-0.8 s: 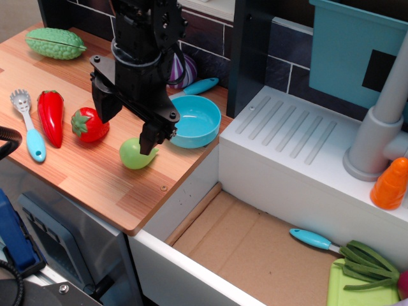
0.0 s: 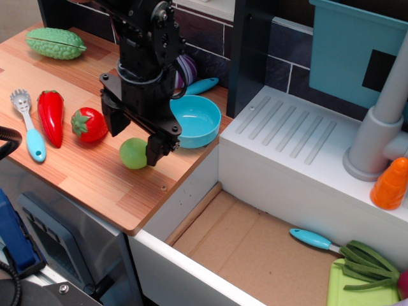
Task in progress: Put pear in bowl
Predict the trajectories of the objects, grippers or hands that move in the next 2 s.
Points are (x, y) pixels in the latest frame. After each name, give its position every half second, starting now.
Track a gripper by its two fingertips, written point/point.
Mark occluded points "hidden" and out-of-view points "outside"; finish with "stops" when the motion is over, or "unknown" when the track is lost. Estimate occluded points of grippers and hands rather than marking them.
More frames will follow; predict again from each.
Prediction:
green toy pear: (136, 153) (138, 150) (145, 138) (151, 125) (158, 113)
black robot gripper: (113, 136)/(151, 165) (119, 134)/(152, 161) (128, 124)/(159, 149) (137, 115)/(167, 137) (147, 105)/(174, 125)

